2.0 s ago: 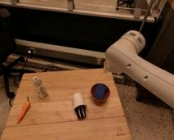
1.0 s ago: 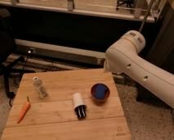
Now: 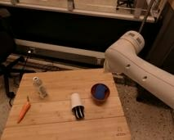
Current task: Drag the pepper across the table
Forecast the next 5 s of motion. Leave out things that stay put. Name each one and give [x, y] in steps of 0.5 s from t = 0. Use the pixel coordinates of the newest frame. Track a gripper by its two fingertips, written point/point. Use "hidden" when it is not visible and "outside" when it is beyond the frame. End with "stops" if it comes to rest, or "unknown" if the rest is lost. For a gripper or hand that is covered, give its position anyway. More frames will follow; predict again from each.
robot's right gripper: [116, 72]/[101, 72] [85, 84]/[71, 90] [52, 98]/[37, 111] [33, 107]/[16, 120] [25, 103]/[6, 112] [23, 102]/[5, 110] [23, 102]/[5, 110] [23, 105]/[5, 110] [26, 106]/[9, 108] [24, 105]/[8, 106] [25, 107]/[9, 109]

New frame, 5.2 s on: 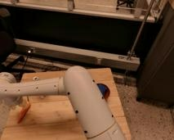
orange pepper: [24, 111] [24, 111] [24, 111] [24, 111] [24, 111] [24, 111] [24, 111] [25, 111] [28, 112] [30, 112] [31, 112]
robot's right gripper: [25, 108]/[10, 110] [28, 109]/[13, 111] [28, 109]/[13, 111] [29, 109]/[16, 110] [29, 109]/[16, 111] [28, 108]/[18, 110] [30, 108]/[16, 110] [32, 109]/[18, 112] [35, 110]/[22, 112] [32, 111]/[26, 112] [32, 111]/[27, 112]

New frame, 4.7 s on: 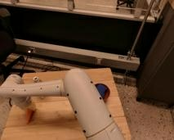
orange pepper: [30, 112] [32, 112] [34, 112] [36, 112] [39, 112] [42, 111] [44, 112] [48, 113] [52, 113] [51, 116] [53, 118]
robot's right gripper: [32, 111]/[26, 112] [33, 112]/[28, 113] [37, 113]/[32, 114] [41, 113]/[35, 113] [45, 111]/[40, 112] [47, 111]/[42, 112] [49, 112]/[44, 113] [54, 111]/[49, 112] [55, 111]/[51, 111] [55, 113]/[50, 114] [58, 115]/[53, 115]

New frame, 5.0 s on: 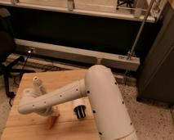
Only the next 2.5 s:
orange pepper: [53, 118] [57, 118] [61, 116] [66, 115] [71, 115] [74, 115]
robot's right gripper: [58, 115]/[53, 115] [61, 115]/[57, 115] [66, 113]/[61, 113] [71, 112]/[66, 111] [74, 111]/[69, 111] [78, 115]/[73, 114]

